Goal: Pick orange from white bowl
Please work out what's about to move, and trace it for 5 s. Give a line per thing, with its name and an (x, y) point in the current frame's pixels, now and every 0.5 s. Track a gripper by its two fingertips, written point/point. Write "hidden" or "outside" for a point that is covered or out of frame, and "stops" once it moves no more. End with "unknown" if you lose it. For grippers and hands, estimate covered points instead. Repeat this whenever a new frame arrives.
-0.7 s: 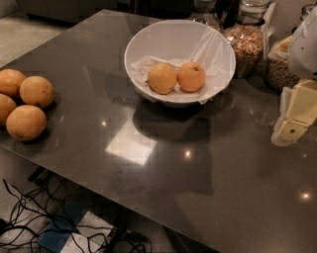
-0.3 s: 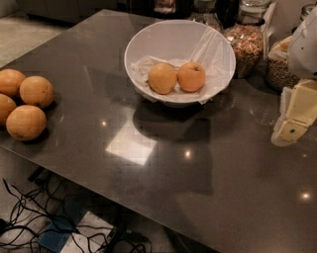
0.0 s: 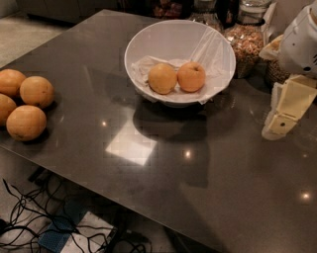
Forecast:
robot gripper: (268, 135)/(261, 55) (244, 115)/(237, 43) (233, 105)/(227, 35) (227, 100)/(224, 29) (221, 92)/(221, 24) (214, 87)/(213, 22) (206, 81)/(205, 21) (200, 77)/(200, 23) (200, 77)/(200, 30) (198, 78)/(198, 38) (196, 84)/(194, 45)

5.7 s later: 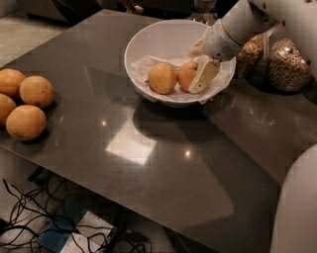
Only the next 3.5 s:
orange: (191, 77) (191, 77) (191, 77) (191, 77) (191, 77) (191, 77) (191, 75) (188, 69)
robot gripper: (192, 90)/(189, 54) (190, 92)/(186, 57) (188, 91)/(184, 61) (186, 89)/(183, 63) (186, 88)/(183, 63) (186, 88)/(183, 63) (186, 86)/(184, 61) (185, 80)/(182, 53)

